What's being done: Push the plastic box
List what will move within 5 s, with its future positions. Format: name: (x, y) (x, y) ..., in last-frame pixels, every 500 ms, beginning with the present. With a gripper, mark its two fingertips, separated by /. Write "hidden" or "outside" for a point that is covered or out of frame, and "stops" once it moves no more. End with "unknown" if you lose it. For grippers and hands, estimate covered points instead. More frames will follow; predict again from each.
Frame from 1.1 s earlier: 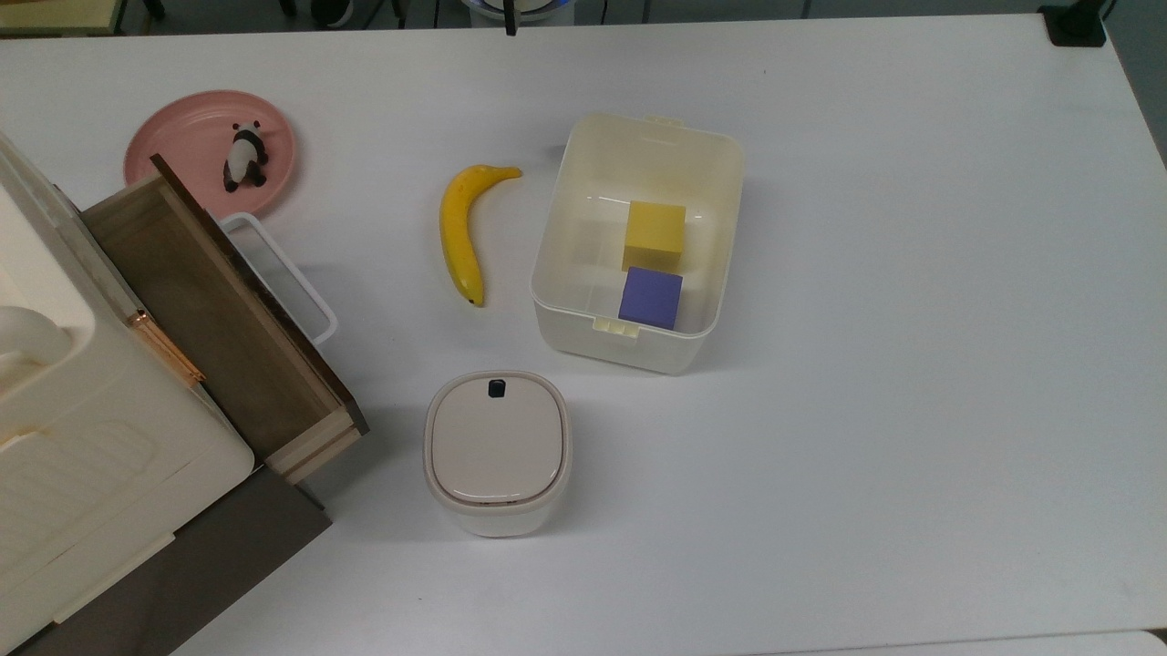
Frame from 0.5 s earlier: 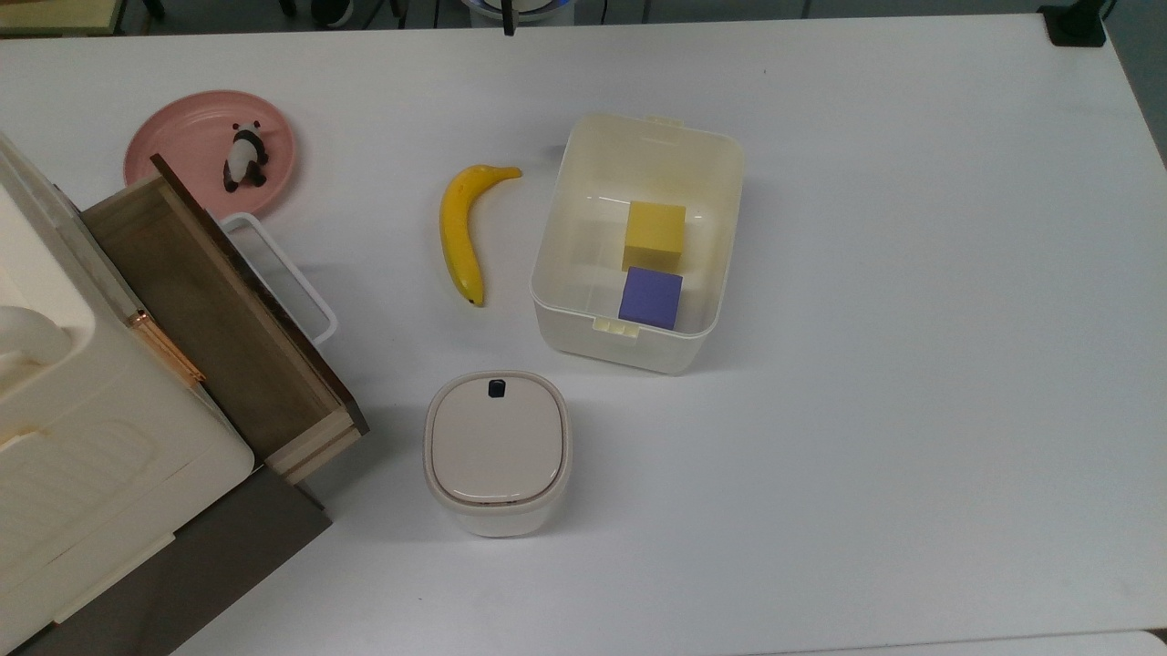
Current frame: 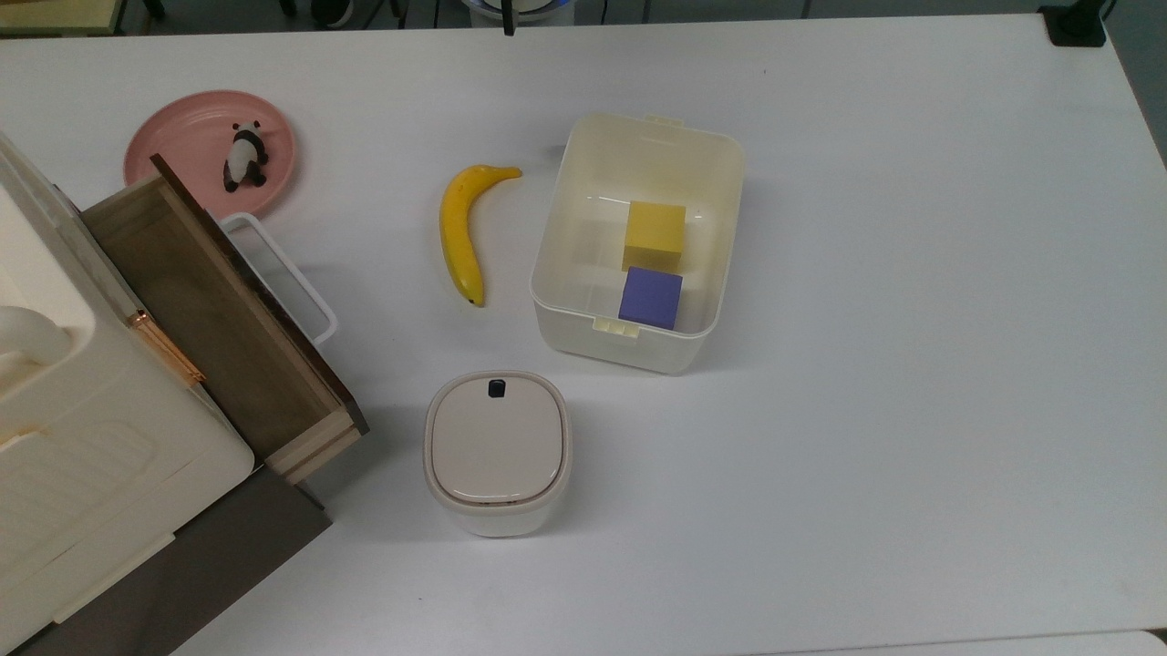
translucent plastic box: (638, 244) (638, 244) (638, 244) (638, 244) (638, 244) (638, 244) (638, 244) (638, 244) (638, 244) (643, 247) (669, 259)
yellow cube: (655, 237) (655, 237) (655, 237) (655, 237) (655, 237) (655, 237) (655, 237) (655, 237) (655, 237) (660, 239) (685, 252)
blue cube: (649, 302) (649, 302) (649, 302) (649, 302) (649, 302) (649, 302) (649, 302) (649, 302) (649, 302) (654, 305) (675, 317)
gripper: (408, 11)/(506, 27) (408, 11)/(506, 27) (407, 11)/(504, 27) (403, 15)/(501, 31) (408, 46)/(505, 28) (421, 90)/(483, 33) (427, 123)/(469, 57) (461, 188)/(492, 122) (476, 208)/(504, 143) (513, 238)/(543, 176) (553, 261)/(585, 203)

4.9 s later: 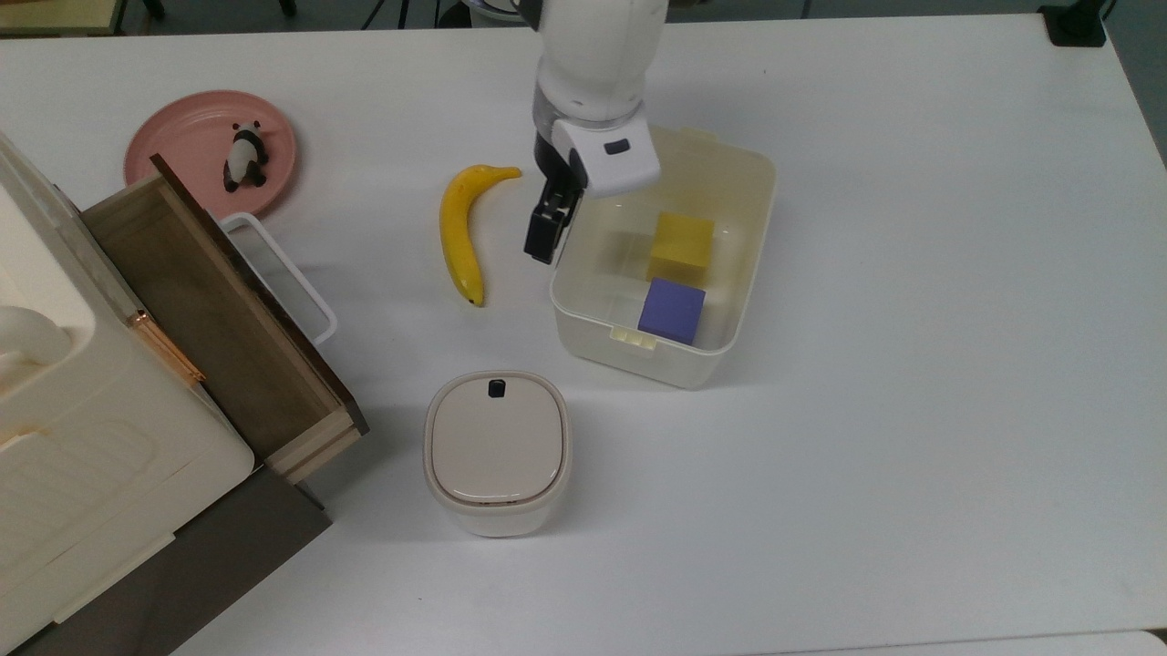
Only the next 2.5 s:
translucent plastic box: (664, 257) (705, 274) (724, 279) stops
yellow cube: (680, 250) (720, 268) (736, 275) stops
blue cube: (671, 315) (708, 333) (724, 341) stops
gripper: (547, 259)/(578, 200) (592, 269)/(622, 211) (607, 274)/(636, 216) (430, 148)/(494, 102) (349, 13)/outside outside/(483, 0)

